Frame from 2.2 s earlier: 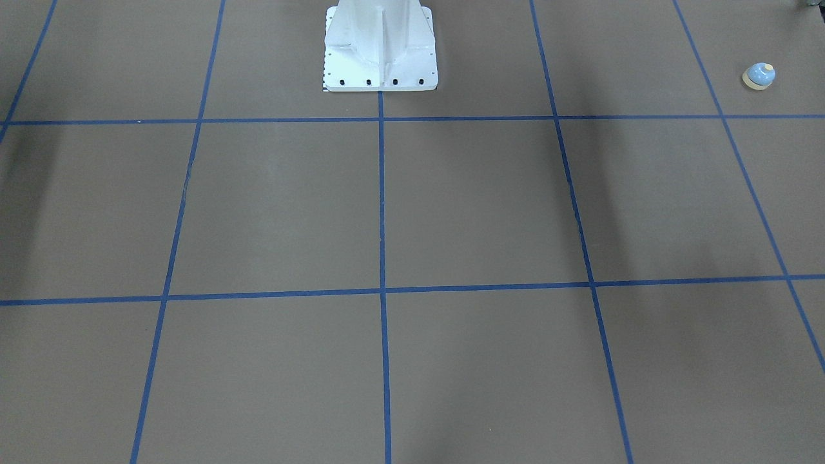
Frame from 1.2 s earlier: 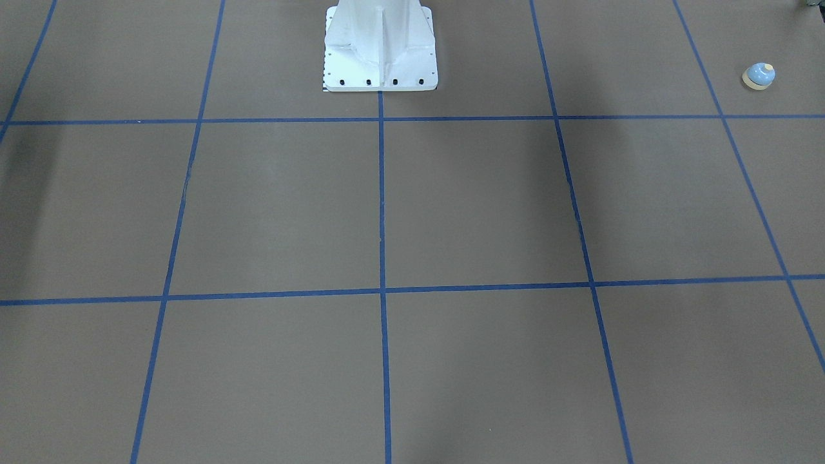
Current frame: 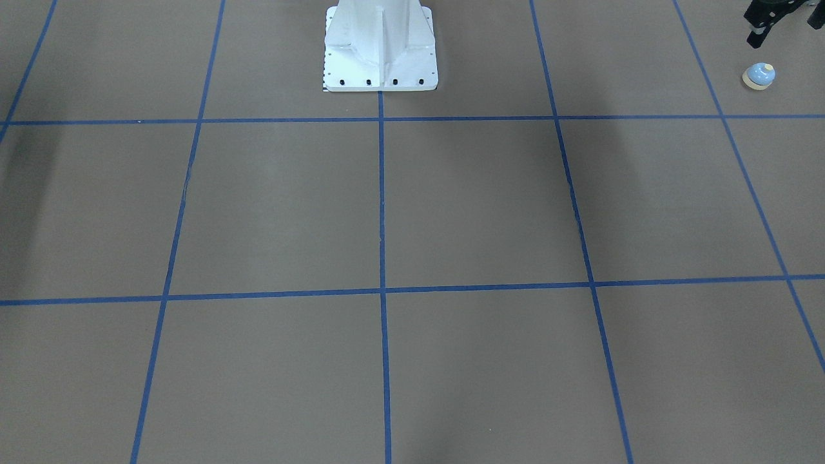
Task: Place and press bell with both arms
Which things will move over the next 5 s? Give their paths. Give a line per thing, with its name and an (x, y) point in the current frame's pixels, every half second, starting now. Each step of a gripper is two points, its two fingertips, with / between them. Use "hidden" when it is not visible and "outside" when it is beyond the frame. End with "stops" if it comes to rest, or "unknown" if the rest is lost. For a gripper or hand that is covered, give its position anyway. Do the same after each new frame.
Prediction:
robot's left gripper: (809, 30)/(754, 47) (724, 41)/(684, 74) (684, 26)/(663, 65) (692, 25)/(691, 62) (710, 42)/(715, 73) (724, 44)/(731, 73) (742, 48)/(751, 76) (756, 48)/(765, 76) (755, 49)/(763, 78) (757, 52)/(765, 80) (764, 55)/(771, 83)

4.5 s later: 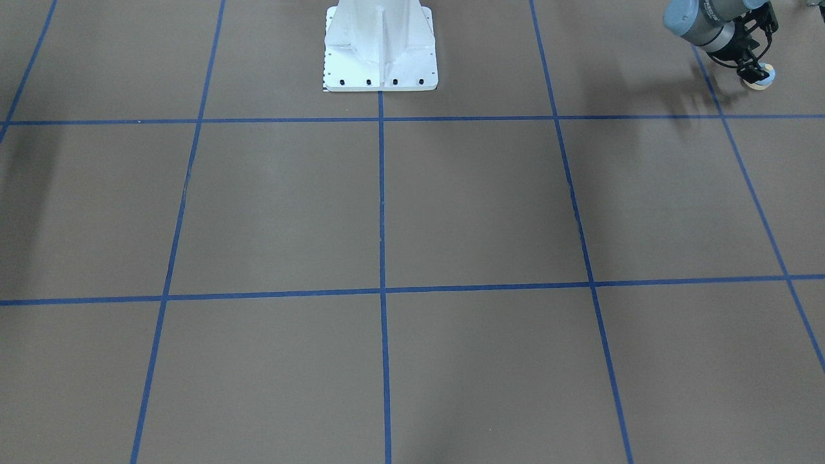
small blue bell: (759, 76) (759, 76) (759, 76) (759, 76) (760, 76) (764, 73) (769, 71) (776, 66) (791, 52) (785, 65) (773, 89)
robot's left gripper: (757, 52)/(765, 80) (764, 55)/(771, 83) (764, 55)/(771, 84) (763, 56)/(769, 85) (761, 56)/(767, 85) (764, 58)/(770, 85) (770, 62)/(776, 81) (783, 57)/(789, 76) (795, 41)/(800, 62) (794, 43)/(793, 67) (790, 83)/(780, 107)

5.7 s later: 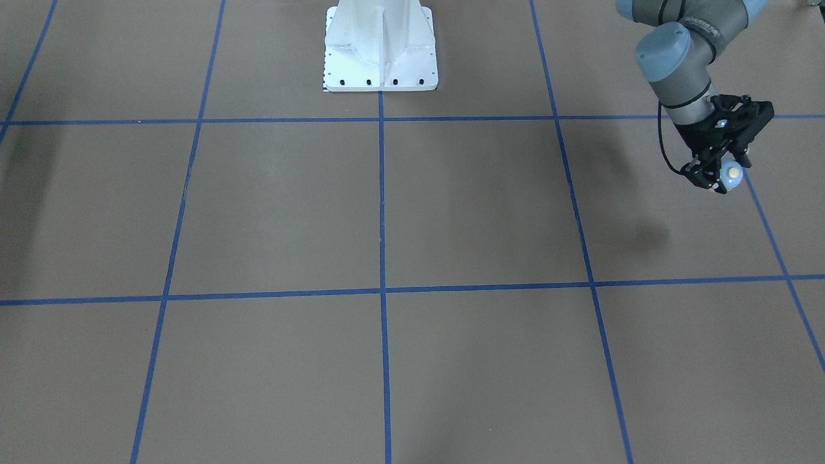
small blue bell: (728, 175) (637, 203) (546, 231) (465, 259) (416, 280) (391, 282) (385, 281) stops
robot's left gripper: (745, 170)/(723, 193) (658, 209)/(629, 225) (547, 235)/(513, 240) (481, 267)/(447, 264) (425, 292)/(393, 286) (403, 291)/(371, 285) (397, 291)/(366, 286) (399, 287)/(355, 279) (400, 292)/(350, 281) (490, 336)/(439, 327) (663, 344)/(609, 333)
robot's right gripper: outside outside outside outside outside outside outside outside outside outside (118, 236)/(58, 238)

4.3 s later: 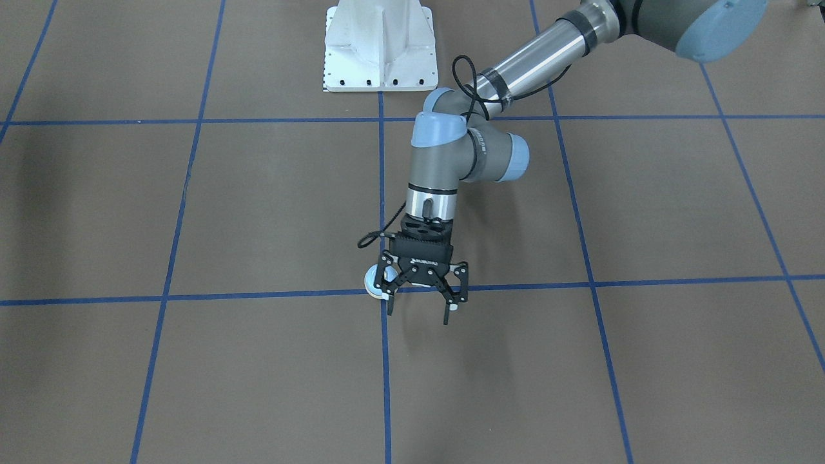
robot's left gripper: (446, 323)/(395, 314) (607, 347)/(555, 336) (766, 324)/(707, 312) outside/(779, 241) outside/(806, 176) outside/(806, 167) stops
robot's right gripper: outside (49, 232)/outside (229, 234)/(176, 232) (313, 260)/(296, 259) (360, 276)/(360, 276) (380, 276)/(380, 276) (384, 282)/(384, 282) (384, 280)/(384, 280) (383, 280)/(383, 280) (382, 280)/(382, 280) (388, 275)/(387, 274)

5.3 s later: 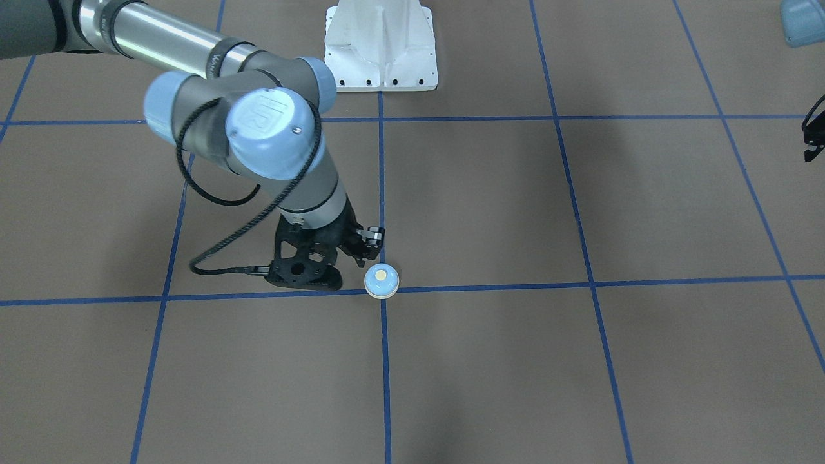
robot's left gripper: outside/(809, 160) outside outside outside outside outside outside stops
robot's right gripper: (361, 264)/(338, 263) (231, 234)/(173, 237) (80, 218)/(19, 228) outside outside outside outside outside outside stops

